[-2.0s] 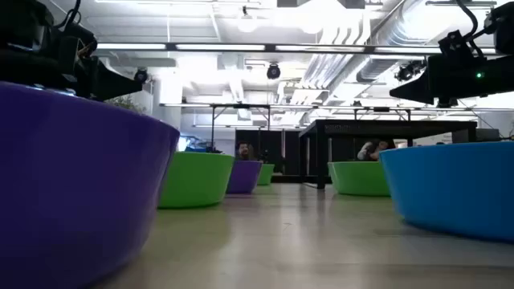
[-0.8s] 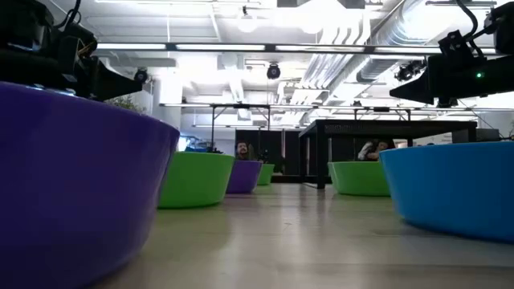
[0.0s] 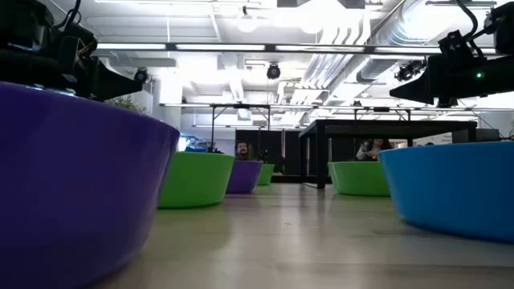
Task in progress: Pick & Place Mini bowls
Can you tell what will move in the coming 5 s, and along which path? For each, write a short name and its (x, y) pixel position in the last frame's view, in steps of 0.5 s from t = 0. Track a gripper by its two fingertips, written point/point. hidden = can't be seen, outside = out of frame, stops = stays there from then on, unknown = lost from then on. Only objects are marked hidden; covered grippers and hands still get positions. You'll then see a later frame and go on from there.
robot's right gripper: (390, 93)/(390, 93) (390, 93)/(390, 93) (390, 93)/(390, 93) (391, 58)/(391, 58) (382, 36)/(382, 36) (363, 55)/(363, 55) (360, 78)/(359, 81) (372, 128)/(368, 130) (371, 165)/(369, 162) (369, 184)/(369, 183) (362, 140)/(362, 140)

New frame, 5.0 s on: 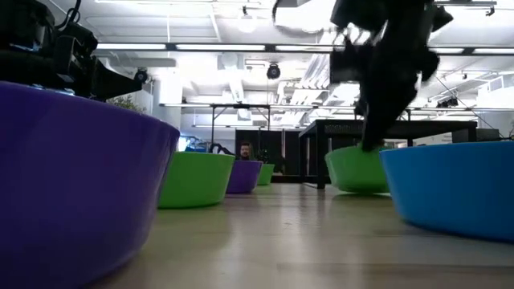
green bowl: (365, 169) (364, 177) (363, 179) (361, 179) (361, 179) (360, 179) (359, 152) (351, 84) (340, 31) (332, 80) (333, 99)
robot's right gripper: (364, 147)/(364, 148) (368, 104)/(369, 107) (373, 159)/(382, 164) (371, 167)/(374, 170) (376, 170)/(380, 173) (369, 179)/(372, 182) (366, 172)/(366, 172) (350, 112)/(350, 113) (341, 48)/(342, 49) (337, 90)/(338, 90) (340, 108)/(341, 108)

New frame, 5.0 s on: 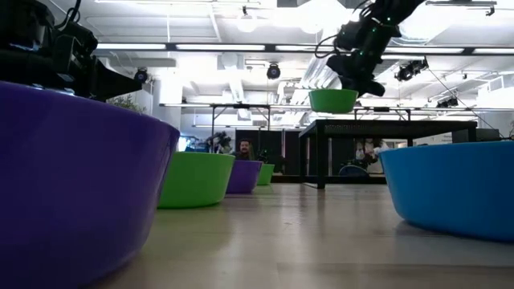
green bowl: (333, 100) (333, 105) (333, 113) (331, 118) stops
robot's left gripper: (141, 86)/(141, 86) (141, 86)/(141, 86) (141, 86)/(141, 86) (142, 82)/(142, 82) (141, 82)/(141, 82) (141, 82)/(141, 82) (141, 82)/(141, 82) (141, 85)/(141, 85) (142, 93)/(142, 93) (154, 104)/(154, 104) (184, 107)/(184, 106)
robot's right gripper: (341, 108)/(341, 108) (340, 115)/(340, 116) (344, 120)/(345, 120) (342, 128)/(342, 128) (336, 127)/(337, 127) (338, 128)/(342, 129) (335, 90)/(339, 91) (329, 71)/(329, 71) (332, 64)/(332, 65) stops

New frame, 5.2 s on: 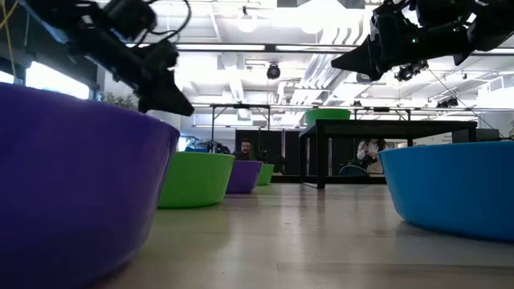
purple bowl: (228, 177) (226, 177) (224, 177) (228, 171) (258, 144) (291, 141) (315, 168) (317, 178) stops
robot's left gripper: (194, 112)/(196, 109) (211, 142)/(217, 137) (211, 168)/(216, 165) (211, 169)/(211, 169) (244, 138)/(244, 138) (278, 151)/(278, 151) (301, 160)/(303, 158) (279, 147)/(282, 146) (257, 119)/(257, 118) (241, 116)/(241, 116) (240, 119)/(240, 119)
robot's right gripper: (331, 63)/(331, 64) (332, 67)/(332, 67) (332, 66)/(332, 66) (332, 66)/(332, 66) (332, 67)/(332, 67) (332, 68)/(332, 68) (330, 68)/(330, 68) (331, 71)/(331, 71) (337, 76)/(337, 77) (334, 109)/(332, 109) (346, 143)/(354, 147)

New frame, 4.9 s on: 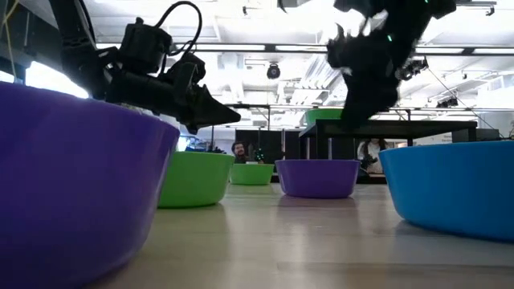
purple bowl: (317, 178) (318, 178) (325, 152) (353, 98) (372, 88) (376, 111) (383, 118) stops
robot's left gripper: (240, 118)/(240, 118) (240, 121)/(240, 121) (238, 124)/(238, 124) (238, 125)/(238, 125) (238, 125)/(238, 125) (237, 127)/(237, 127) (237, 127)/(237, 127) (237, 127)/(237, 127) (237, 127)/(237, 127) (238, 125)/(238, 125) (242, 99)/(242, 99)
robot's right gripper: (342, 132)/(348, 136) (332, 162)/(341, 167) (331, 176)/(332, 176) (355, 80)/(355, 80) (390, 95)/(390, 95) (388, 115)/(389, 115) (399, 115)/(400, 115) (395, 116)/(400, 115) (385, 97)/(385, 97) (354, 77)/(354, 77) (350, 53)/(350, 53)

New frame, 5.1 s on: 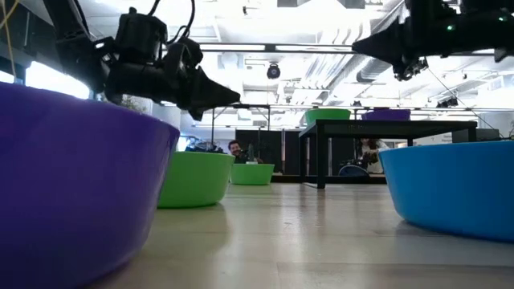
blue bowl: hidden hidden hidden hidden hidden (257, 130) (270, 146) (282, 162) (290, 172) stops
robot's left gripper: (240, 96)/(240, 96) (205, 120)/(205, 120) (120, 139)/(125, 139) (91, 170)/(98, 173) (167, 136)/(167, 136) (277, 129)/(277, 129) (296, 152)/(296, 151) (286, 156)/(287, 155) (297, 119)/(297, 119) (265, 86)/(265, 86) (238, 100)/(238, 100)
robot's right gripper: (352, 46)/(352, 46) (361, 60)/(361, 60) (362, 65)/(361, 65) (362, 67)/(362, 67) (362, 76)/(362, 76) (362, 77)/(362, 77) (362, 80)/(362, 80) (362, 81)/(362, 81) (364, 90)/(364, 90) (356, 85)/(356, 85) (332, 76)/(332, 77)

